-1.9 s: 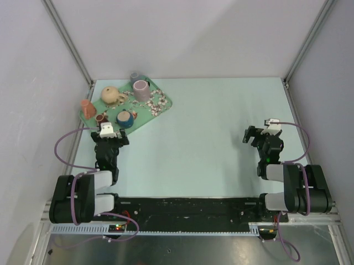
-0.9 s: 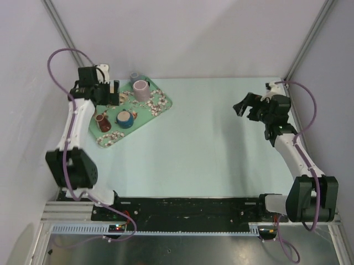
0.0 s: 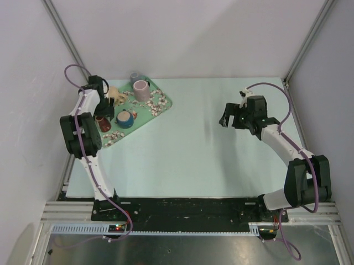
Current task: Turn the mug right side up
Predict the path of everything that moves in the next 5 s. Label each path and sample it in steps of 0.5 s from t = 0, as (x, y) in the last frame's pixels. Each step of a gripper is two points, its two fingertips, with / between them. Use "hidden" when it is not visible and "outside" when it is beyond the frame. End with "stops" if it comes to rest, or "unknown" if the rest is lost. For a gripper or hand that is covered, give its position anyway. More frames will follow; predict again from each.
brown mug: (103, 123) (105, 123) (105, 123) (103, 122) (104, 117) (121, 111) (133, 107) (139, 103) (147, 102) (180, 100) (258, 93)
robot's left gripper: (95, 120)/(110, 120) (98, 122)/(110, 121) (99, 122)/(110, 122) (97, 122)/(108, 122) (96, 115)/(108, 114) (114, 107)/(126, 108) (127, 102)/(139, 102) (133, 100)/(144, 100) (136, 98)/(150, 98) (119, 91)/(138, 93) (114, 100)/(133, 104)
robot's right gripper: (220, 122)/(236, 123) (220, 123)/(236, 124) (220, 122)/(237, 124) (213, 118)/(229, 118) (188, 112)/(202, 113) (150, 95)/(156, 104) (144, 97)/(145, 109) (142, 94)/(142, 99) (151, 95)/(151, 95) (180, 95)/(180, 95) (255, 89)/(255, 89)

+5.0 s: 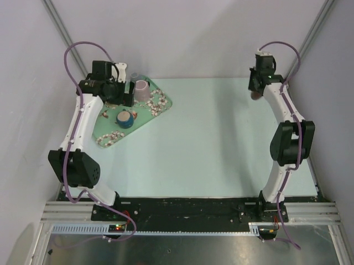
brown mug: (257, 92) (270, 108) (270, 110) (270, 110) (270, 110) hidden (270, 109) stops
dark blue mug: (125, 119) (125, 119) (125, 119) (124, 119) (125, 118) (128, 119) (134, 110) (138, 94) (143, 88) (146, 85) (177, 102)
robot's left gripper: (114, 100)/(133, 103) (112, 107)/(131, 112) (114, 116)/(131, 121) (114, 112)/(131, 116) (119, 118)/(135, 120) (123, 119)/(137, 120) (129, 110)/(143, 109) (134, 91)/(147, 87) (142, 88)/(154, 83) (149, 85)/(157, 78) (135, 83)/(148, 78)
robot's right gripper: (253, 87)/(253, 87) (267, 103)/(267, 103) (264, 106)/(267, 106) (255, 100)/(274, 100) (247, 89)/(266, 89) (229, 87)/(249, 85) (172, 99)/(185, 99) (153, 97)/(158, 97) (148, 87)/(149, 87) (143, 89)/(143, 89) (164, 101)/(166, 101)

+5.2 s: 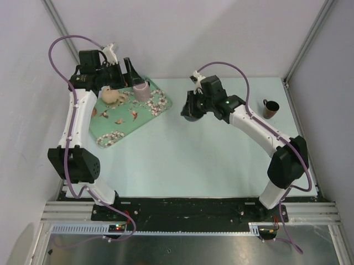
dark blue mug: (192, 112) (241, 165) (242, 174) stops
round tan mug: (111, 96) (111, 96) (111, 96) hidden (111, 96) (111, 96) (111, 97) (112, 100) (120, 97) (144, 95) (151, 93)
robot's left gripper: (129, 84)/(144, 81) (116, 96)/(134, 97) (113, 100)/(131, 102) (109, 102)/(127, 105) (117, 88)/(123, 103) (122, 87)/(124, 101) (122, 97)/(122, 98) (122, 97)/(122, 99) (126, 83)/(127, 84) (150, 80)/(152, 80) (153, 75)/(154, 75)
robot's right gripper: (181, 114)/(183, 113) (229, 166)/(231, 166) (231, 174)/(233, 174) (225, 168)/(242, 175) (217, 148)/(235, 153) (212, 145)/(229, 149) (210, 143)/(228, 147) (208, 139)/(225, 142) (185, 123)/(199, 124) (152, 95)/(160, 97) (150, 95)/(156, 97)

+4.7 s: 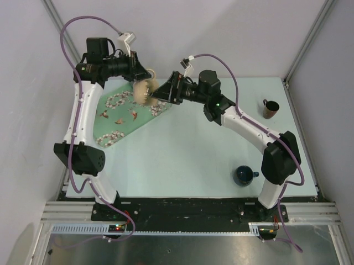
round tan mug: (145, 91) (156, 94) (176, 111) (190, 129) stops
salmon orange mug: hidden hidden hidden hidden (88, 109) (88, 109) (89, 108) (93, 107) (126, 80) (153, 74) (164, 81)
robot's left gripper: (150, 75)/(151, 75) (156, 75)/(157, 76) (137, 73)/(153, 78) (116, 81)/(134, 88) (94, 92)/(109, 104) (73, 109)/(87, 110) (84, 113)/(92, 113) (91, 112)/(91, 112) (121, 84)/(121, 84) (150, 83)/(151, 83) (156, 91)/(163, 92)
robot's right gripper: (150, 95)/(157, 97) (149, 95)/(149, 95) (169, 120)/(170, 120) (183, 139)/(184, 139) (179, 139)/(188, 135) (171, 134)/(188, 128) (171, 130)/(188, 124) (171, 127)/(188, 120) (169, 95)/(184, 96) (158, 77)/(165, 81) (161, 79)/(162, 79)

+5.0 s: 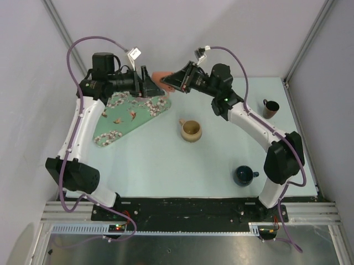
salmon orange mug: (164, 82) (218, 112) (272, 143) (287, 153) stops
pink mug with black handle: (141, 91) (141, 91) (141, 91) (141, 91) (141, 91) (140, 91) (138, 95) (129, 112) (129, 114) (127, 114) (128, 109)
robot's left gripper: (155, 92)/(164, 92) (127, 91)/(145, 97) (119, 91)/(137, 100) (120, 93)/(137, 104) (136, 78)/(147, 92) (132, 78)/(147, 84) (135, 84)/(147, 90) (125, 102)/(136, 110) (133, 89)/(143, 101) (135, 107)/(140, 114) (132, 107)/(135, 113)
robot's right gripper: (163, 79)/(163, 80) (233, 105)/(234, 106) (278, 145)/(279, 146) (278, 149)/(283, 153) (270, 137)/(289, 146) (256, 137)/(277, 142) (257, 137)/(278, 140) (257, 133)/(278, 137) (255, 133)/(276, 136) (253, 135)/(274, 137) (253, 136)/(275, 138)

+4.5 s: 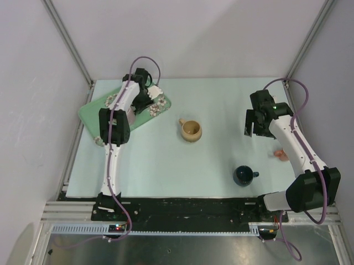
pink mug with black handle: (127, 114) (128, 108) (128, 103) (131, 91) (152, 84) (158, 88) (163, 91) (184, 96) (187, 103) (180, 104) (160, 107)
robot's left gripper: (135, 107)/(140, 113) (132, 108)/(135, 113) (132, 109)/(132, 109) (136, 78)/(136, 79) (155, 67)/(156, 67) (165, 69)/(165, 70) (164, 66)/(169, 76) (138, 65)/(155, 75) (158, 87)/(177, 99) (170, 95)/(176, 98) (161, 99)/(161, 99)
robot's right gripper: (253, 135)/(274, 137) (253, 136)/(275, 138) (250, 134)/(271, 136) (204, 111)/(223, 109) (178, 95)/(191, 90) (165, 94)/(173, 88) (163, 91)/(164, 91) (197, 98)/(199, 98) (196, 107)/(197, 107) (187, 105)/(188, 105) (174, 104)/(193, 104)

